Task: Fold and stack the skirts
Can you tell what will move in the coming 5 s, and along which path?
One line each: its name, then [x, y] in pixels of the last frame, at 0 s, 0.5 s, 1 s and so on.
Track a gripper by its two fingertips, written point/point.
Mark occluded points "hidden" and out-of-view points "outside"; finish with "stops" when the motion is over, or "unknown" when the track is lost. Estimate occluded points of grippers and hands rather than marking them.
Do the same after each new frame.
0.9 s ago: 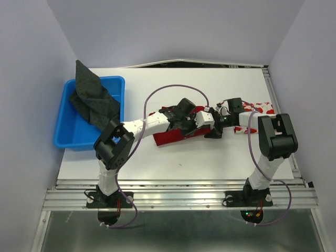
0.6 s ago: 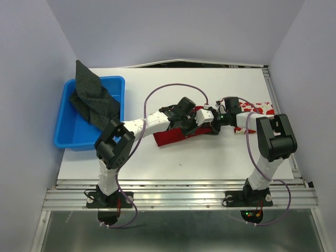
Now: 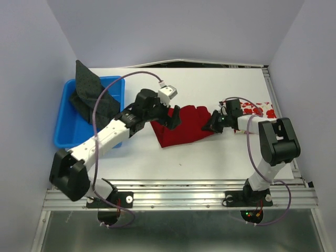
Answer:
red skirt: [182, 125] [186, 124] [186, 124] [195, 118] [208, 109] [231, 99] [252, 100] [256, 114] [253, 116] [251, 117] [250, 117]
robot's left gripper: [169, 114]/[182, 123] [156, 137]/[170, 135] [162, 141]/[173, 136] [173, 132]/[173, 132] [192, 116]/[192, 116] [212, 106]/[212, 106] [234, 110]/[234, 110] [234, 128]/[234, 128] [227, 129]/[232, 132] [209, 98]/[223, 103] [156, 92]/[170, 98]
robot's right gripper: [201, 129]/[202, 130] [205, 129]/[206, 130] [205, 129]/[206, 130] [208, 124]/[209, 125] [223, 110]/[225, 110] [250, 99]/[251, 99] [275, 102]/[276, 102] [270, 121]/[271, 122] [267, 121]/[280, 123] [273, 103]/[291, 106] [226, 96]/[240, 95]

